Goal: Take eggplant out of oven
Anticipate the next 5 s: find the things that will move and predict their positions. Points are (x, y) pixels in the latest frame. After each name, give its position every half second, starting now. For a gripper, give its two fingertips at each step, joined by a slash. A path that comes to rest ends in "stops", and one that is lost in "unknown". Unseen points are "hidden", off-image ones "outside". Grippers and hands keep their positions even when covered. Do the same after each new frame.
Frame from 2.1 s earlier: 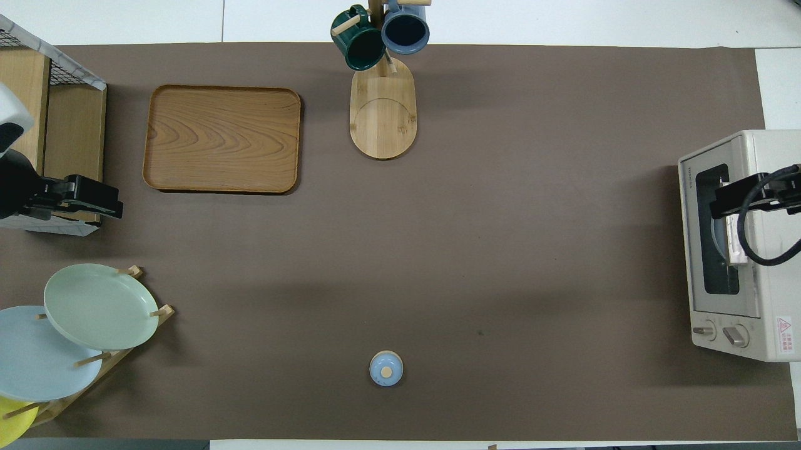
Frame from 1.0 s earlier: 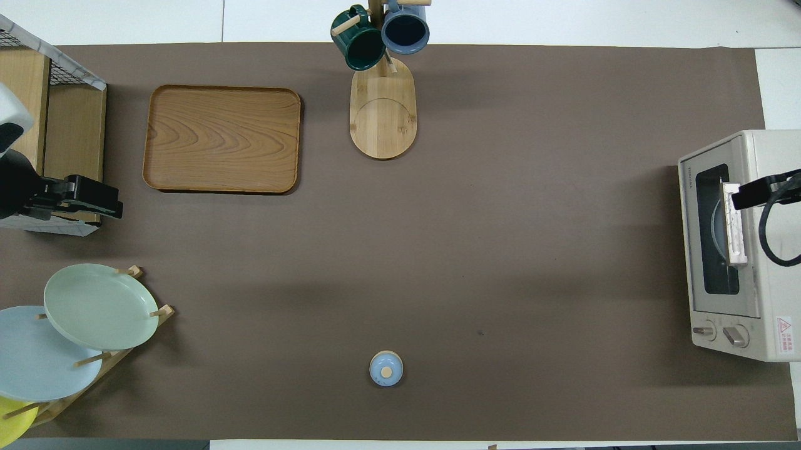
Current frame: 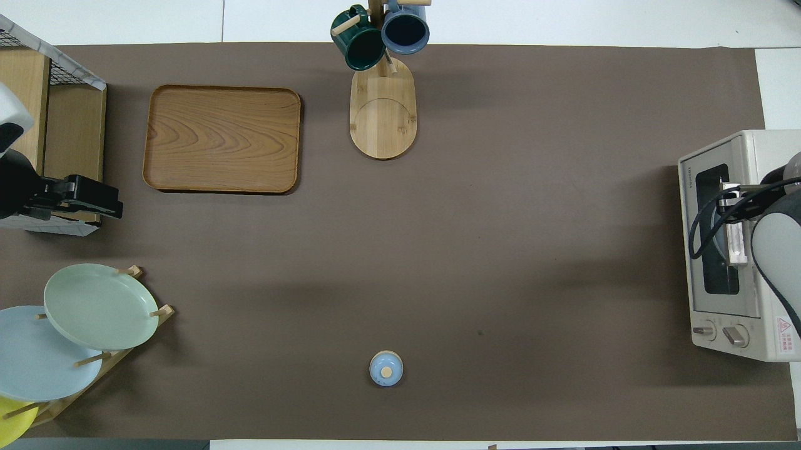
toaster oven door: (721, 228) (719, 228) (680, 229) (655, 232) (648, 235) stops
light blue plate: (755, 231) (755, 231) hidden hidden hidden hidden (706, 226) (692, 219) (626, 216) (495, 228) (393, 244)
dark purple eggplant: hidden hidden hidden hidden hidden hidden hidden hidden hidden (509, 223) (410, 242)
robot's right gripper: (729, 217)/(729, 217) (732, 223)/(731, 224) (662, 225)/(661, 225) (608, 227)/(608, 227) (588, 223)/(588, 224) (652, 210)/(619, 213) (670, 223)/(642, 227) (655, 228)/(654, 228) (594, 217)/(593, 217) (444, 241)/(443, 241) (342, 249)/(341, 249)

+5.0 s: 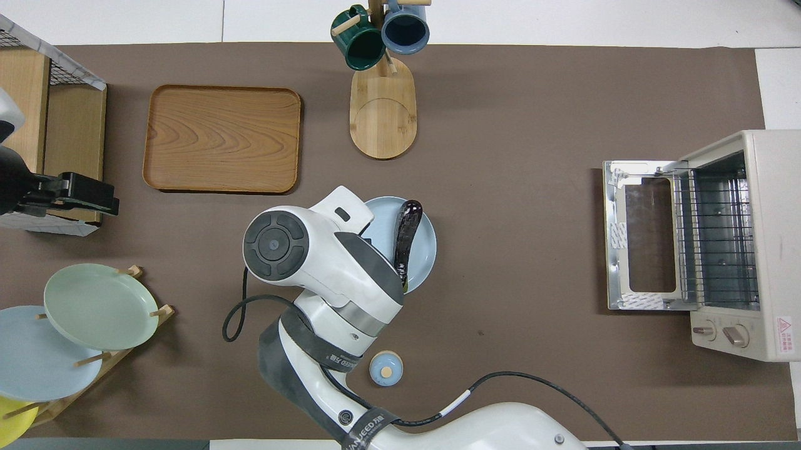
toaster oven door: (648, 235) (648, 235) (648, 235) (648, 235) (648, 235) (648, 235) (649, 235) (662, 232) (702, 228) (721, 228) (721, 228)
dark purple eggplant: (405, 243) (403, 249) hidden (400, 249) (400, 249) (400, 249) (400, 249) (398, 247) (375, 228) (302, 178) (231, 140)
robot's left gripper: (110, 205)/(41, 207) (108, 200)/(39, 202) (116, 188)/(48, 190) (302, 197)/(245, 201) (406, 226)/(359, 227) (417, 233)/(372, 232) (419, 239)/(375, 238) (405, 237)/(387, 237) (386, 221)/(370, 221) (282, 153)/(264, 156) (232, 131)/(215, 133)
robot's right gripper: (341, 249)/(340, 249) (342, 250)/(335, 250) (430, 206)/(398, 210) (530, 206)/(530, 206) (584, 220)/(583, 220) (591, 226)/(591, 226) (598, 224)/(597, 224) (633, 217)/(632, 217) (703, 211)/(702, 211) (734, 220)/(733, 220) (744, 215)/(735, 216)

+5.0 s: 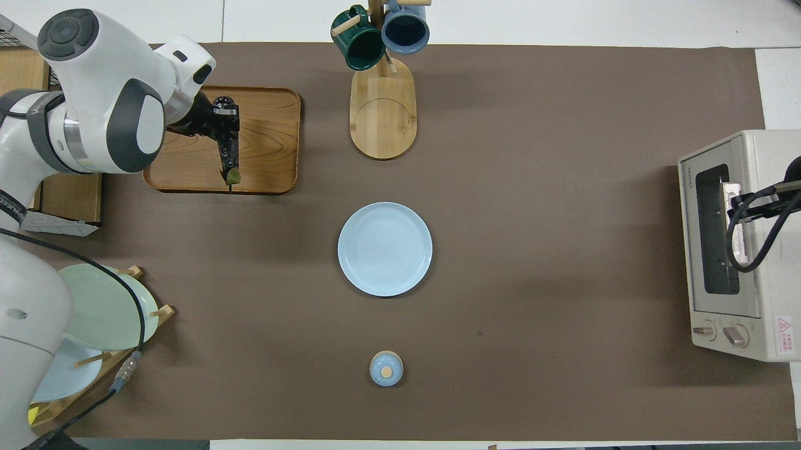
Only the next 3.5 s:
robot's left gripper: (232, 130)/(216, 132) (229, 126)/(213, 127) (232, 120)/(191, 123) (166, 114)/(111, 119) (100, 171)/(32, 176) (120, 205)/(55, 209) (112, 213)/(45, 217) (118, 212)/(51, 216)
robot's right gripper: (743, 214)/(732, 217) (771, 204)/(713, 216) (759, 202)/(694, 214) (756, 203)/(691, 215) (762, 205)/(697, 217) (772, 209)/(705, 214) stops

